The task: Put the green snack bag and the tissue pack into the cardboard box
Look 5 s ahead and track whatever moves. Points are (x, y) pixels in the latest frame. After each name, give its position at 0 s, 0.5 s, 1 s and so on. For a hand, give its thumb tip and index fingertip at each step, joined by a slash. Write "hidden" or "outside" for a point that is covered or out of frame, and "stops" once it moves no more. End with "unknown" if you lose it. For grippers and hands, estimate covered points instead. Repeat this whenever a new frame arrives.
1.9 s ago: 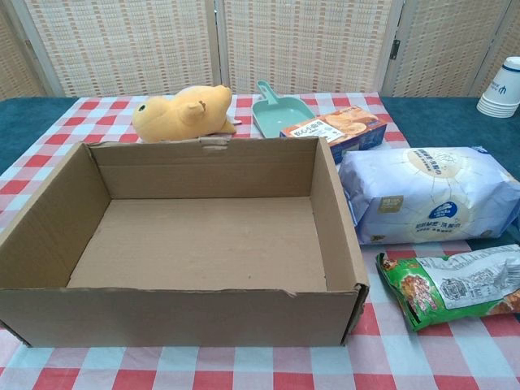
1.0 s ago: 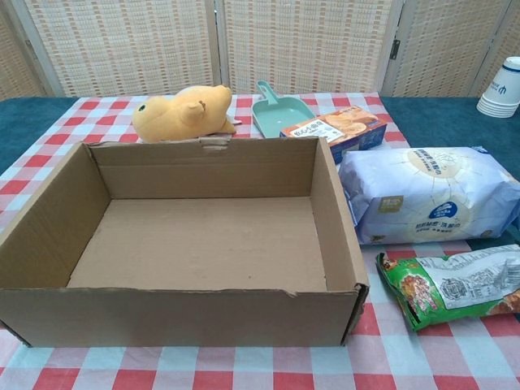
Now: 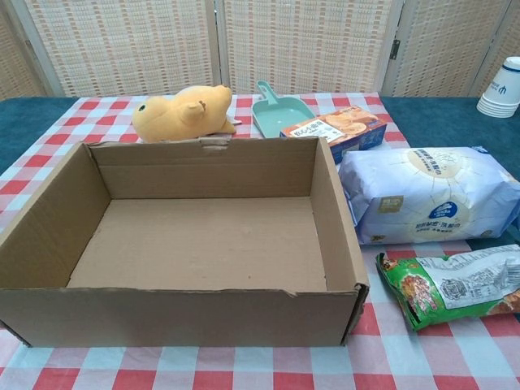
green snack bag: (461, 286) (461, 286) (461, 286) (461, 286) (461, 286) (461, 286) (465, 289) (471, 286) (479, 266) (472, 202) (377, 144)
five-fingered robot hand: outside (518, 239)/(499, 158) (518, 289)/(485, 209) (518, 313)/(475, 233) (518, 323)/(464, 244) (513, 331)/(457, 253) (507, 327)/(470, 267) (499, 319)/(491, 278) (506, 298)/(514, 267) (507, 234)/(518, 199) (408, 161)/(408, 128)

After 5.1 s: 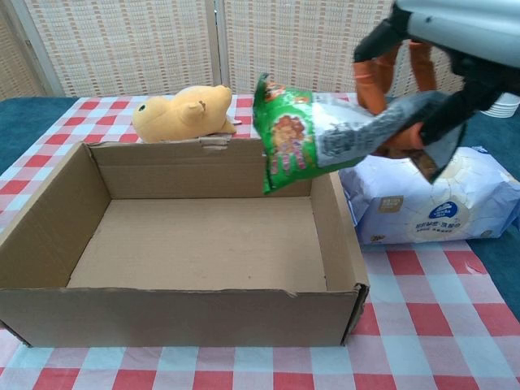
green snack bag: (353, 133) (245, 161) (213, 215) (223, 236) (227, 239) stops
pale blue tissue pack: (430, 195) (430, 195) (430, 195) (430, 195) (430, 195) (430, 195) (430, 195) (430, 195) (430, 195) (434, 188) (433, 123)
five-fingered robot hand: (383, 146)/(380, 114) (264, 166)/(258, 135) (219, 202)/(194, 152) (236, 181)/(193, 99) (401, 105)/(343, 21) (501, 148)/(459, 67) (511, 187)/(452, 106) (476, 209)/(411, 129) (446, 215)/(391, 142) (437, 204)/(403, 145) (435, 143)/(399, 74)

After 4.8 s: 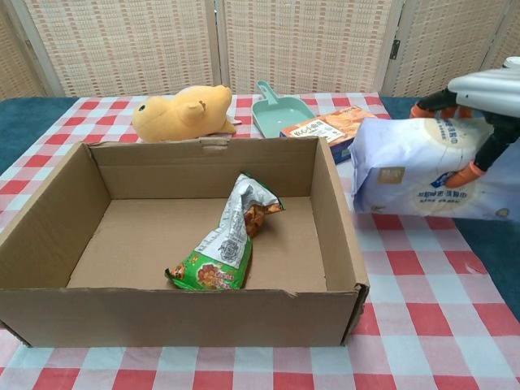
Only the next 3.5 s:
pale blue tissue pack: (445, 168) (415, 55) (257, 82) (201, 152) (188, 196) (193, 207) stops
five-fingered robot hand: (446, 184)/(412, 124) (419, 80)/(380, 0) (262, 106)/(219, 18) (211, 171)/(163, 93) (213, 162)/(153, 69) (349, 74)/(289, 13) outside outside

